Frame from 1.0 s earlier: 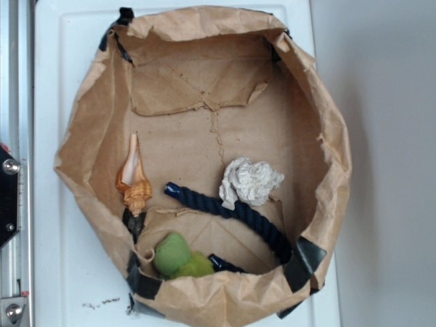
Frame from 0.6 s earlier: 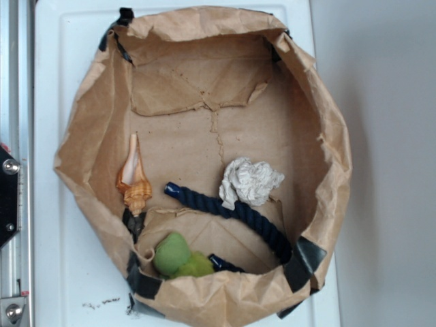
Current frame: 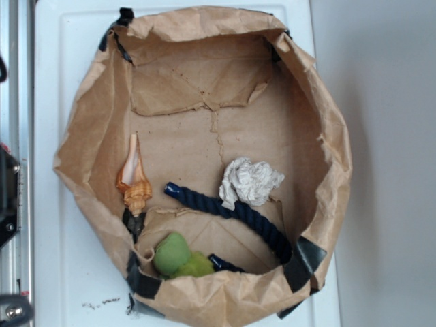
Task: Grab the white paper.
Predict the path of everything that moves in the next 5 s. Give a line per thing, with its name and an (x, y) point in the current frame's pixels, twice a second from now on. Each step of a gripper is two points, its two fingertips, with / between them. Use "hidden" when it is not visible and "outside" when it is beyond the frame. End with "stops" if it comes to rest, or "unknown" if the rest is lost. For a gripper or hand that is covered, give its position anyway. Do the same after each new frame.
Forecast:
black robot gripper: outside outside outside outside (187, 176)/(228, 151) (182, 173)/(223, 150) (176, 171)/(218, 148) (194, 155)/(233, 136) (225, 165)/(264, 149) (233, 183)/(274, 167) (237, 187)/(274, 174)

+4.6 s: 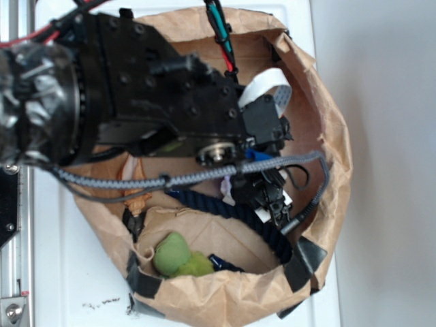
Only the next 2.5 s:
crumpled white paper: (250, 182) hidden hidden hidden hidden (260, 188)
black robot gripper: (234, 187)/(276, 170) (238, 187)/(273, 175) (241, 188)/(271, 179) (243, 189)/(270, 182) (245, 190)/(269, 184) (246, 191)/(269, 186)

